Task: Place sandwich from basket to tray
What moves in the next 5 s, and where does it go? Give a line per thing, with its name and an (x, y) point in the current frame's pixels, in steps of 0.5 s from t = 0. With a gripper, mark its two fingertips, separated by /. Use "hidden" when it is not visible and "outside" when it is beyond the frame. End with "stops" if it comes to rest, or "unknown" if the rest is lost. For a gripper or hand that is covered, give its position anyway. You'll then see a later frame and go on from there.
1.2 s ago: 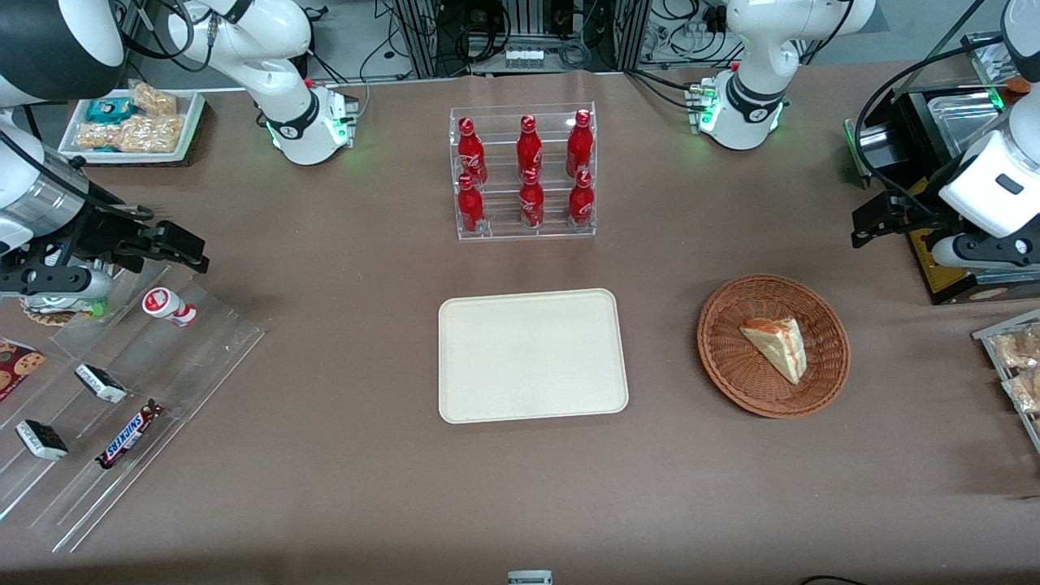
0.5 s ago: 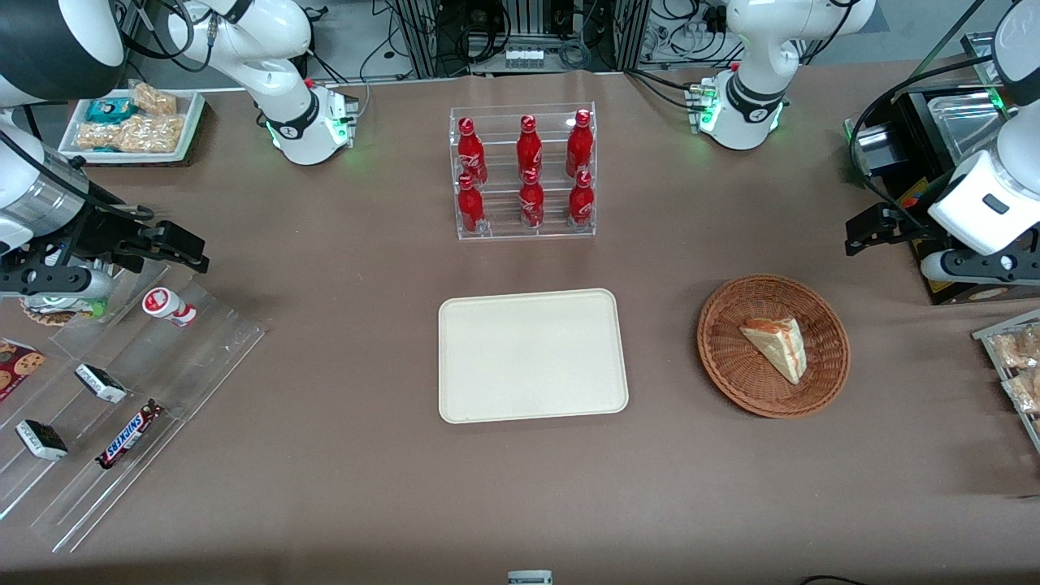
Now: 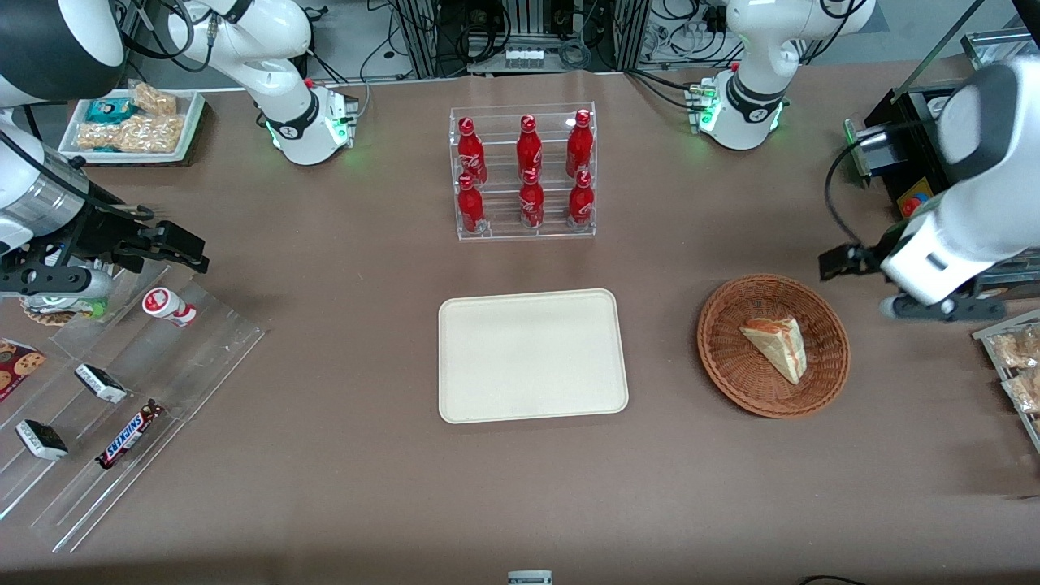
triangular sandwich: (777, 346) (777, 346) (777, 346) (779, 345) (776, 346) (656, 355) (553, 362) (537, 359) stops
gripper: (825, 274)/(884, 275) (788, 316)/(836, 309) (784, 344)/(813, 313) (770, 349)/(787, 326) (778, 339)/(785, 330) (651, 347)/(659, 343) (545, 347)/(552, 346) (532, 347)/(541, 346) (518, 343)/(561, 334) (632, 344)/(683, 325) (770, 329)/(827, 318)

